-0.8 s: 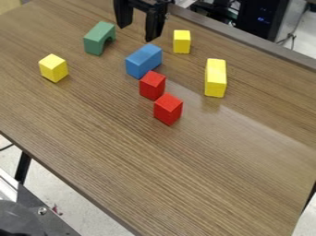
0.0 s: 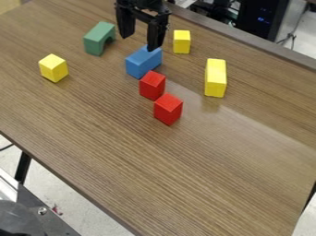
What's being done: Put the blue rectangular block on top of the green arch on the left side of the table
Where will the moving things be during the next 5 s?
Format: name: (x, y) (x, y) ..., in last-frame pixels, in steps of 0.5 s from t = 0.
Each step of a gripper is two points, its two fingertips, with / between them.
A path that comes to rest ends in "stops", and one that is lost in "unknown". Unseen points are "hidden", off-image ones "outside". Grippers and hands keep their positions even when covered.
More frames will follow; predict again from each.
blue rectangular block: (144, 61) (143, 61) (143, 61) (143, 61) (141, 56) (131, 42) (121, 29) (112, 21) (106, 17) (103, 17) (99, 18)
green arch block: (100, 38) (100, 38) (100, 38) (100, 38) (100, 38) (100, 38) (100, 38) (96, 37) (93, 36) stops
black robot gripper: (127, 35)/(154, 49) (128, 41)/(152, 53) (129, 47)/(151, 58) (130, 53)/(149, 63) (129, 49)/(147, 59) (119, 36)/(138, 44) (108, 24)/(128, 31) (99, 17)/(120, 22) (93, 12)/(113, 18) (89, 12)/(109, 18) (86, 13)/(106, 19)

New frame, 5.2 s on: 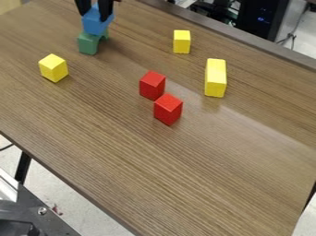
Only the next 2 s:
blue rectangular block: (98, 19) (95, 20) (93, 20) (91, 19) (88, 17)
black robot gripper: (85, 14)/(105, 20) (82, 15)/(102, 21) (80, 16)/(100, 22) (77, 14)/(97, 20) (75, 13)/(95, 19)

